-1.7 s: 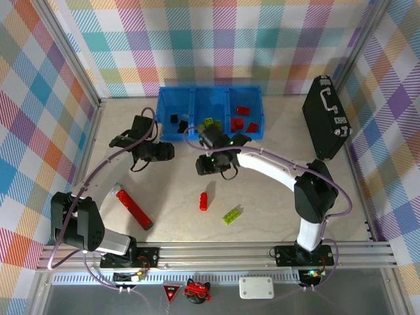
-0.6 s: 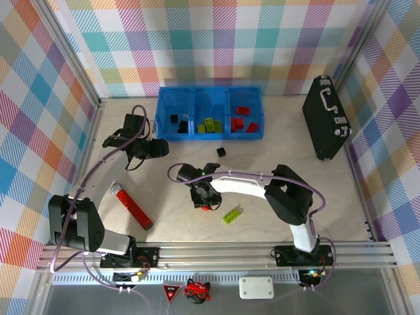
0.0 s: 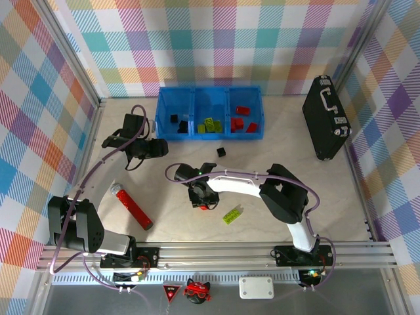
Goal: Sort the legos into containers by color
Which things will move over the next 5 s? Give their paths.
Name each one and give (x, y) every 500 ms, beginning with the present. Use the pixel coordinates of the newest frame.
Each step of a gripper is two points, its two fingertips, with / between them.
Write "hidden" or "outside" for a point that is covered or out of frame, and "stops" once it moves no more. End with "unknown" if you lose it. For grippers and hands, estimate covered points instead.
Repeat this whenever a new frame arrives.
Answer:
long red lego brick: (203, 201) (204, 201) (205, 201) (207, 197) (220, 173) (238, 137) (243, 123) stops
robot's left gripper: (152, 150)/(164, 149) (152, 151)/(164, 149) (152, 151)/(164, 149) (151, 152)/(163, 151) (150, 152)/(162, 151) (150, 152)/(161, 151) (150, 153)/(162, 152) (149, 153)/(161, 152) (163, 149)/(175, 149) (190, 147)/(203, 147) (205, 148)/(219, 146)
robot's right gripper: (198, 204)/(207, 202) (199, 204)/(208, 202) (201, 203)/(208, 202) (203, 201)/(208, 200) (217, 174)/(222, 174) (236, 133)/(241, 133) (241, 124)/(246, 123) (242, 125)/(248, 125) (245, 109)/(253, 109) (256, 123)/(264, 124) (264, 140)/(272, 140)

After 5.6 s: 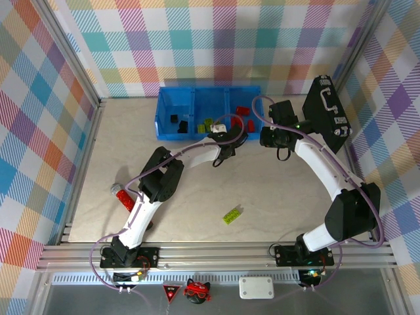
robot's left gripper: (213, 150)/(226, 148) (217, 151)/(224, 149) (218, 150)/(224, 149) (206, 137)/(212, 136) (175, 127)/(182, 126) (171, 124)/(177, 123) (171, 121)/(177, 120) (169, 126)/(176, 126) (169, 125)/(178, 124) (165, 122)/(174, 120) (151, 133)/(161, 134)
robot's right gripper: (265, 139)/(273, 139) (265, 142)/(273, 142) (266, 144)/(273, 144) (266, 145)/(273, 145) (267, 145)/(274, 146) (269, 146)/(276, 147) (272, 149)/(279, 150) (272, 149)/(279, 150) (267, 150)/(275, 152) (243, 176)/(252, 177) (225, 201)/(238, 202)

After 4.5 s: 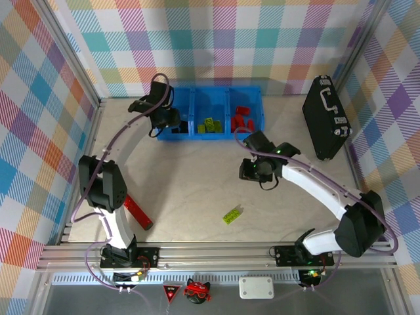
long lime green lego brick: (232, 216) (232, 216) (232, 216) (232, 216) (232, 216) (229, 216) (229, 213) (227, 198) (216, 162) (210, 131) (210, 122)
robot's left gripper: (166, 121)/(174, 120) (151, 133)/(161, 134) (148, 137)/(159, 137) (148, 137)/(159, 137) (148, 137)/(159, 137) (148, 137)/(159, 138) (150, 137)/(160, 138) stops
robot's right gripper: (243, 175)/(252, 177) (225, 201)/(238, 202) (227, 212)/(242, 216) (223, 216)/(238, 219) (222, 216)/(236, 218) (223, 217)/(234, 218) (226, 217)/(234, 217) (225, 204)/(232, 204) (214, 162)/(221, 162) (196, 127)/(202, 126) (209, 115)/(217, 114)

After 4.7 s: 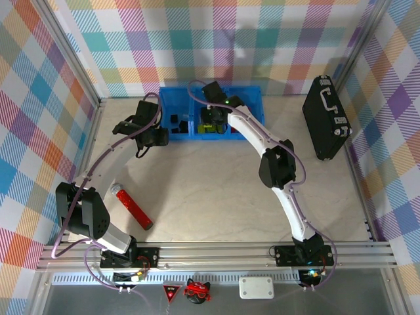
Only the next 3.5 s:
robot's left gripper: (153, 137)/(163, 137) (153, 137)/(163, 138) (150, 137)/(162, 137) (137, 138)/(161, 135) (120, 157)/(143, 151) (123, 161)/(145, 155) (131, 158)/(153, 155) (133, 155)/(155, 153)
robot's right gripper: (205, 119)/(212, 119) (208, 114)/(219, 112) (211, 108)/(225, 105) (237, 121)/(261, 115) (279, 148)/(302, 147) (275, 158)/(297, 156) (272, 150)/(294, 147) (275, 153)/(296, 152)

